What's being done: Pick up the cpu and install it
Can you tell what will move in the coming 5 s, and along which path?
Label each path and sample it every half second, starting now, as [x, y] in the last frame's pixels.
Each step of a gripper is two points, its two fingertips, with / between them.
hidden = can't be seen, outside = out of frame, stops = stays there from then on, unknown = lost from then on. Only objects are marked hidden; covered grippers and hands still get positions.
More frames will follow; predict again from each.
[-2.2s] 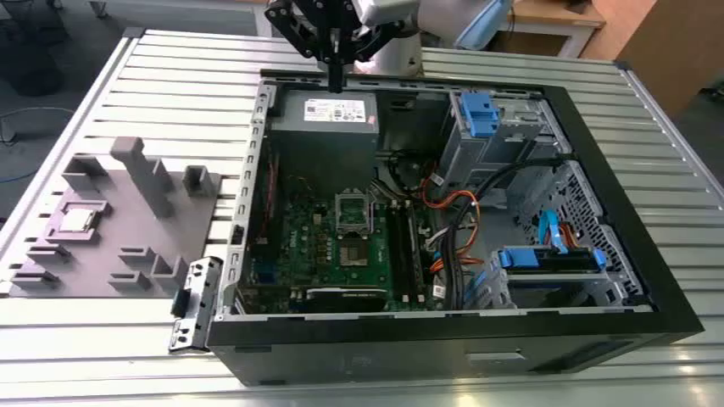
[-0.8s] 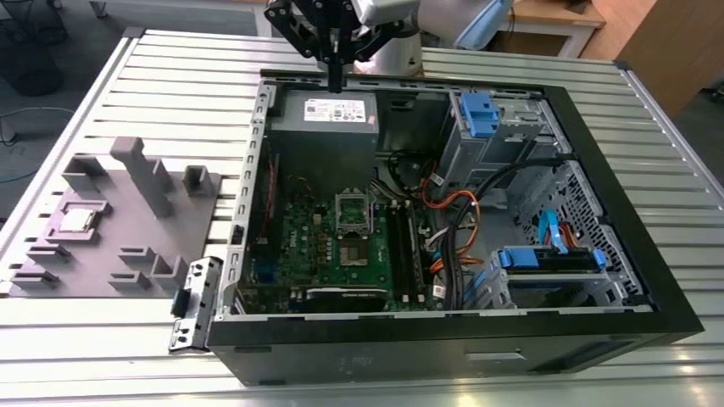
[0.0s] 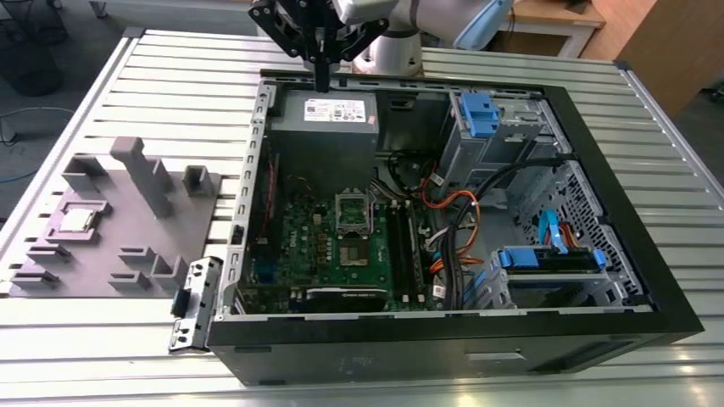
gripper: [325, 94]/[325, 94] [321, 94]/[321, 94] [320, 94]/[320, 94] [319, 94]/[319, 94] [318, 94]/[317, 94] [316, 94]/[315, 94] [315, 94]/[315, 94] [315, 94]/[314, 93] [312, 93]/[311, 93] [308, 93]/[307, 93] [305, 93]/[304, 93]

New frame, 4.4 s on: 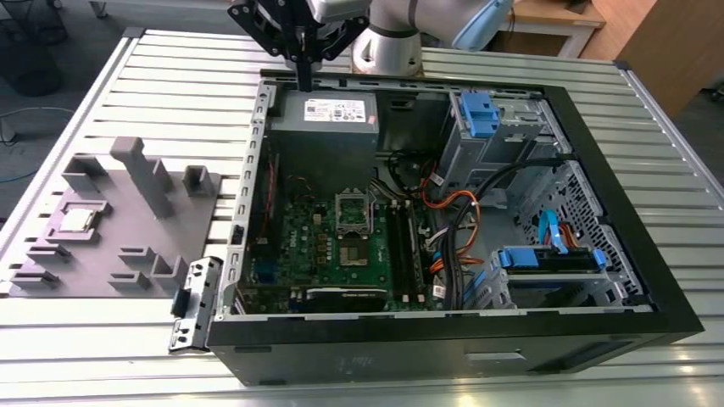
gripper: [309, 93]/[308, 93] [305, 93]/[304, 93] [305, 93]/[304, 93] [305, 93]/[304, 93] [302, 93]/[301, 93] [296, 93]/[295, 93] [289, 93]/[289, 93] [285, 93]/[285, 93] [285, 93]/[284, 93] [282, 93]/[282, 93] [278, 93]/[278, 93]

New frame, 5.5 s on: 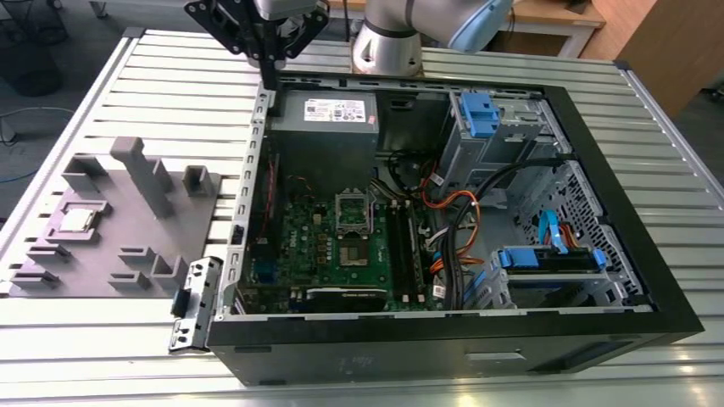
gripper: [275, 93]/[274, 93] [271, 93]/[270, 92] [267, 92]/[266, 92] [263, 92]/[263, 92] [263, 92]/[263, 92] [262, 92]/[261, 92] [257, 92]/[256, 92] [249, 92]/[248, 92] [241, 92]/[240, 92] [232, 92]/[231, 92] [225, 92]/[224, 92]

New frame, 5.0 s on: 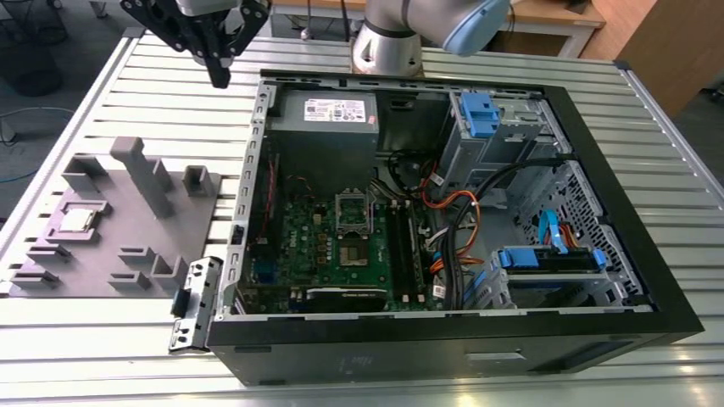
gripper: [225, 92]/[224, 92] [219, 92]/[218, 92] [214, 92]/[213, 92] [210, 92]/[209, 91] [209, 91]/[208, 91] [208, 91]/[208, 91] [207, 92]/[206, 92] [200, 92]/[199, 92] [191, 93]/[190, 93] [181, 93]/[181, 93] [169, 94]/[169, 94]

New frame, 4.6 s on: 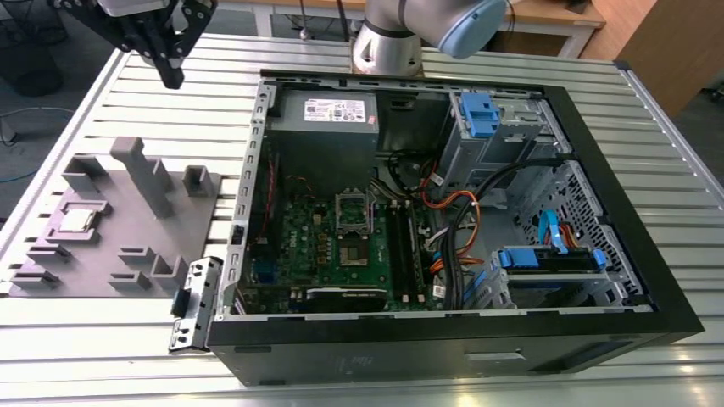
gripper: [179, 94]/[179, 93] [167, 94]/[167, 94] [158, 95]/[158, 95] [150, 95]/[149, 95] [140, 96]/[139, 96] [132, 96]/[131, 96] [125, 97]/[124, 97] [118, 98]/[118, 98] [112, 101]/[112, 101] [107, 105]/[106, 105] [101, 109]/[101, 109]

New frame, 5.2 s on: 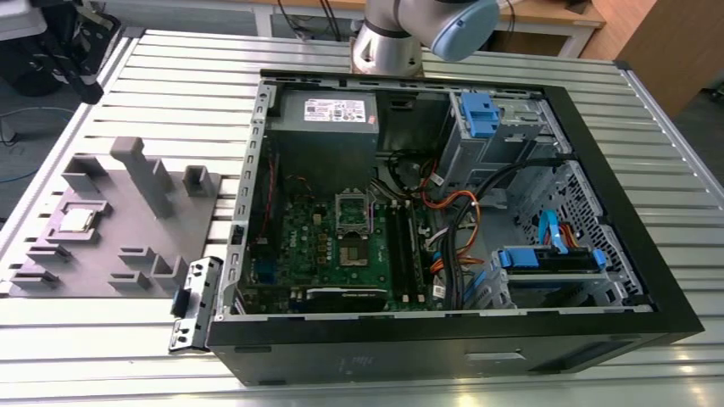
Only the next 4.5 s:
gripper: [99, 110]/[98, 110] [92, 112]/[92, 112] [86, 114]/[86, 114] [80, 115]/[79, 115] [74, 116]/[74, 116] [70, 116]/[70, 116] stops

